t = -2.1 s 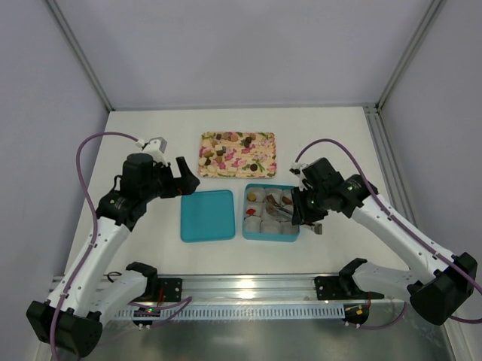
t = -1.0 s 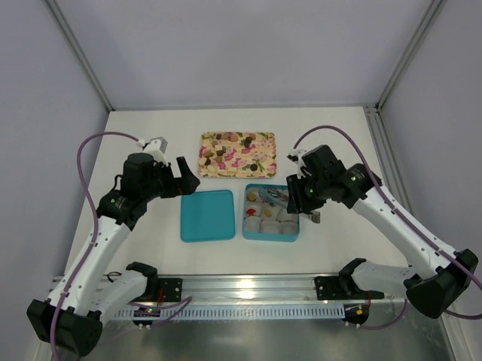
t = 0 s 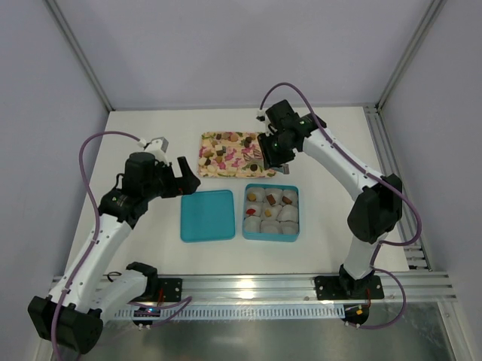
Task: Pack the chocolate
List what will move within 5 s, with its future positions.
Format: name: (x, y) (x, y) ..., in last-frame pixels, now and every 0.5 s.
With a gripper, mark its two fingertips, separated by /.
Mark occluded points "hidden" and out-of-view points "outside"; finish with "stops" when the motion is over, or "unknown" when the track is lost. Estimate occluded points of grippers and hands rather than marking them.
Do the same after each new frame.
metal tongs: (267, 162) (252, 169) (253, 167) (254, 170) (254, 171) (255, 167) (256, 164) (259, 159) (266, 157) (282, 168) (302, 197)
cream rectangular chocolate: (241, 163) (241, 163) (241, 163) (241, 163) (241, 163) (240, 162) (240, 160) (242, 155) (247, 150) (259, 158) (279, 186)
robot's right gripper: (266, 168)/(275, 165) (251, 174)/(261, 169) (250, 174)/(260, 169) (251, 177)/(260, 172) (253, 177)/(260, 173) (254, 171)/(260, 168) (255, 167)/(261, 165) (257, 164)/(263, 162) (263, 159)/(269, 158) (282, 172)/(288, 170) (304, 205)/(311, 203)

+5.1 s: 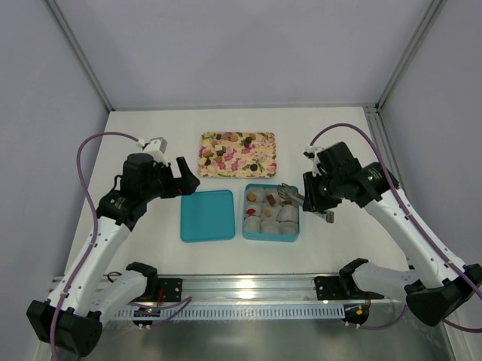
metal tongs: (306, 203) (308, 213) (307, 210) (300, 200) (273, 164) (261, 146) (262, 146) (262, 145) (266, 149) (271, 154) (277, 159)
cream rectangular chocolate: (283, 192) (287, 206) (288, 211) (288, 216) stops
dark oval chocolate: (247, 143) (247, 143) (247, 143) (247, 143) (247, 143) (247, 143) (247, 142) (248, 141) (250, 143) (253, 147) (255, 150)
robot's right gripper: (305, 208)/(312, 206) (308, 220)/(315, 219) (307, 224)/(317, 222) (301, 204)/(311, 202) (266, 157)/(275, 156) (262, 151)/(271, 150) (261, 151)/(268, 149) (261, 150)/(267, 150) (264, 155)/(269, 154) (266, 155)/(272, 154) (274, 159)/(280, 159)

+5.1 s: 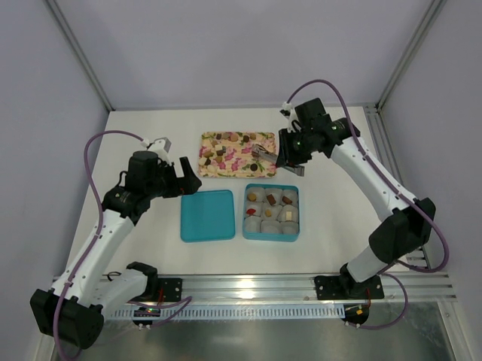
metal tongs: (278, 160) (288, 192) (288, 215) (285, 222) (283, 221) (281, 221) (283, 196) (274, 152) (265, 140) (261, 137) (260, 140)
dark oval chocolate: (256, 151) (262, 183) (261, 207) (257, 217) (255, 221) (254, 225) stops
robot's right gripper: (278, 165)/(284, 165) (290, 197)/(296, 196) (288, 220)/(293, 219) (283, 229)/(288, 227) (280, 231)/(287, 229) (280, 230)/(288, 228) (282, 204)/(290, 201) (272, 154)/(281, 153) (263, 143)/(271, 141) (258, 142)/(266, 140) (257, 146)/(265, 145)

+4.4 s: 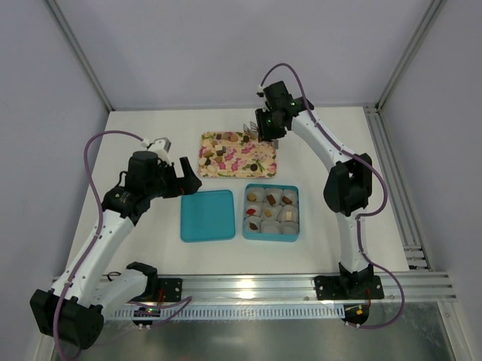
metal tongs: (261, 136) (260, 139) (259, 141) (259, 143) (261, 149) (269, 157) (278, 165) (289, 181) (301, 215) (302, 224) (301, 231)
brown square chocolate: (247, 139) (247, 139) (247, 139) (247, 139) (250, 143) (254, 150) (257, 157) (265, 173) (275, 208) (273, 219) (272, 226)
robot's right gripper: (260, 141)/(268, 140) (256, 146)/(264, 144) (257, 147)/(264, 145) (257, 148)/(264, 146) (259, 154)/(265, 153) (264, 158)/(270, 157) (276, 164)/(282, 163) (289, 186)/(296, 184) (301, 219)/(308, 217) (302, 229)/(308, 228) (301, 236)/(308, 234)

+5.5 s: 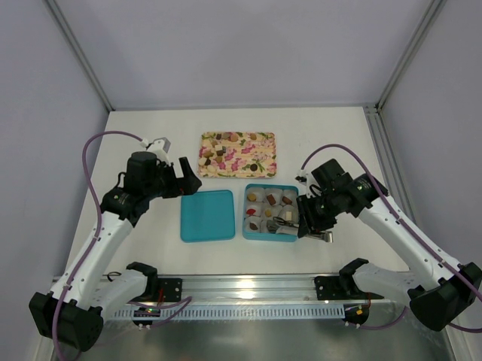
metal tongs: (300, 230) (300, 230) (300, 230) (299, 228) (298, 219) (310, 168) (321, 149) (321, 152) stops
robot's left gripper: (176, 185)/(200, 182) (176, 185)/(200, 182) (176, 185)/(200, 182) (176, 185)/(200, 182) (176, 185)/(200, 182) (177, 186)/(202, 183) (178, 187)/(202, 184) (177, 188)/(202, 184) (175, 191)/(200, 186) (172, 197)/(198, 192) (172, 209)/(190, 207)
robot's right gripper: (299, 235)/(307, 233) (299, 235)/(307, 233) (299, 235)/(307, 233) (299, 235)/(307, 233) (298, 222)/(307, 220) (309, 171)/(318, 172) (319, 152)/(328, 155) (316, 159)/(327, 162) (312, 162)/(327, 165) (310, 162)/(330, 166) (302, 157)/(325, 161)

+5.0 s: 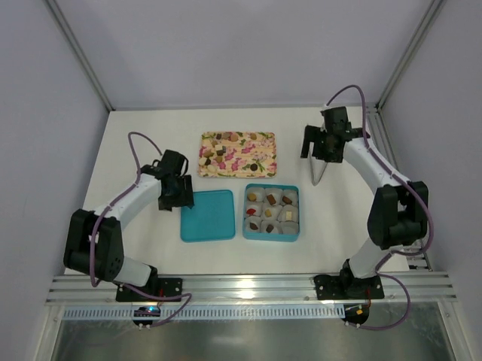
teal lid: (208, 216) (208, 216) (209, 214) (207, 211) (206, 208) (203, 208) (202, 206) (202, 200) (204, 193) (213, 182) (218, 176)
robot's left gripper: (172, 209)/(190, 207) (176, 214)/(185, 213) (182, 213)/(182, 213) (179, 209)/(179, 209) (178, 207)/(178, 207) (176, 206)/(176, 206) (174, 206)/(174, 206) (175, 203)/(175, 203) (174, 200)/(176, 199) (165, 182)/(182, 176) (207, 184)/(228, 199)
robot's right gripper: (302, 157)/(324, 161) (244, 180)/(263, 176) (224, 195)/(242, 190) (219, 194)/(236, 189) (219, 197)/(236, 194) (216, 197)/(232, 195) (211, 192)/(226, 192) (211, 191)/(219, 193) (215, 183)/(216, 184) (225, 175)/(226, 176) (233, 163)/(234, 165)

